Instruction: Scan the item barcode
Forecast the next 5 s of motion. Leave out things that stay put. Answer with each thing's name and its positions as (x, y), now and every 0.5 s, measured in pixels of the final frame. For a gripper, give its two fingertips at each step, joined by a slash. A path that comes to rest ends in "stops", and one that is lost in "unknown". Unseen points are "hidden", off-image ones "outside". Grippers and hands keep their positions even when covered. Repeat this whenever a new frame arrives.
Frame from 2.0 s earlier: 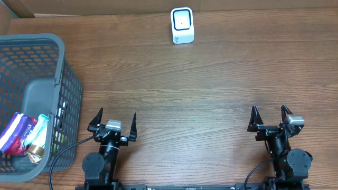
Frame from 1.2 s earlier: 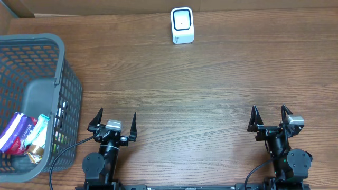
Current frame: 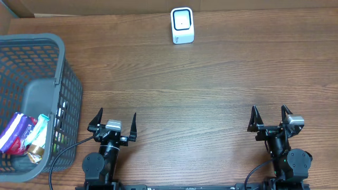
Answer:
robot's left gripper: (104, 109)/(132, 114) (104, 109)/(132, 114) (104, 109)/(132, 114) (96, 109)/(125, 110) (89, 81)/(120, 82) (78, 54)/(113, 54) (89, 53)/(122, 56) (26, 99)/(57, 78) (10, 120)/(32, 92) (7, 115)/(31, 92) (2, 115)/(25, 101)
robot's right gripper: (254, 107)/(282, 106) (254, 107)/(282, 106) (255, 106)/(282, 106) (257, 106)/(285, 106) (266, 103)/(298, 103) (265, 85)/(297, 86) (258, 81)/(288, 81) (256, 85)/(286, 85) (252, 86)/(280, 88) stops

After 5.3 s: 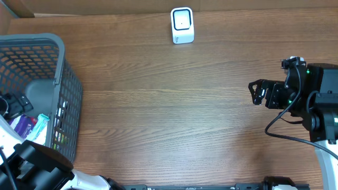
purple packet: (17, 134) (17, 134) (17, 134) (18, 133) (19, 112) (28, 56) (114, 68) (150, 97) (163, 102) stops
robot's left gripper: (2, 125)/(29, 108) (5, 119)/(35, 111) (12, 119)/(35, 115) (20, 121)/(33, 118) (25, 110)/(25, 110) (17, 39)/(17, 39) (122, 50)/(123, 50) (159, 86)/(159, 86) (158, 85)/(185, 87) (105, 31)/(140, 28) outside/(21, 82)

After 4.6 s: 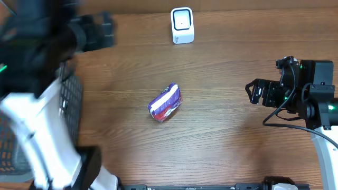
purple packet: (165, 102) (165, 102) (165, 102) (165, 102) (165, 102) (165, 102) (165, 102) (168, 105) (184, 116) (193, 123) (193, 123)
white tube with gold cap: hidden (42, 138) (42, 138) (42, 136) (41, 132) (35, 114) (38, 58) (125, 64) (155, 87) (170, 103) (162, 109)
teal wipes packet: hidden (37, 130) (37, 130) hidden hidden hidden (26, 134) stops
robot's left gripper: (68, 34)/(105, 25) outside/(20, 89) (30, 130)/(48, 106) (40, 131)/(57, 116) (48, 128)/(54, 123) (36, 115)/(36, 115) (32, 42)/(33, 42) (128, 63)/(129, 63) (158, 99)/(158, 99) (169, 97)/(169, 97) (156, 96)/(169, 100)

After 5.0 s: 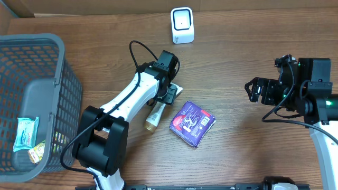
purple packet: (193, 123) (193, 123) (193, 123) (184, 112) (181, 104) stops
white tube with gold cap: (162, 109) (168, 110) (168, 110) (161, 106) (156, 105) stops
robot's left gripper: (156, 96)/(169, 100) (176, 105)/(185, 110) (185, 130)/(193, 137) (175, 111)/(184, 116) (175, 79)/(189, 83) (80, 47)/(96, 43) (8, 116)/(18, 103) (31, 140)/(37, 125) (54, 157)/(63, 133) (56, 155)/(62, 134) (59, 141)/(60, 137)

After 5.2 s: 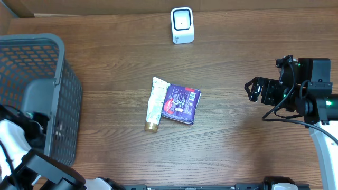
green sachet: hidden (21, 68) hidden (141, 94) (138, 99) stops
robot's left gripper: (57, 129)/(59, 125) (33, 74)/(36, 70) (135, 74)/(140, 75) (140, 107)/(144, 108) (136, 102)/(150, 107) (97, 60)/(121, 58) (10, 110)/(29, 90) (18, 124)/(39, 100) (34, 128)/(55, 111) (24, 129)/(47, 116) (24, 125)/(45, 117)

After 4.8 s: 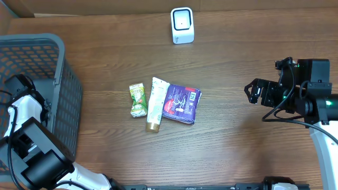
teal wipes packet: hidden hidden (31, 130) (31, 91) (38, 53) (133, 50) (192, 86) (216, 100) stops
grey plastic basket: (35, 106) (35, 106) (35, 106) (37, 102) (40, 99) stops
robot's left gripper: (23, 127)/(46, 115) (26, 126)/(42, 120) (33, 123)/(33, 123) (50, 86)/(50, 86) (30, 42)/(31, 42) (132, 42)/(132, 42) (212, 85)/(213, 85) (198, 90)/(224, 86) (147, 83)/(177, 77) (105, 99)/(133, 87) (84, 121)/(111, 105)

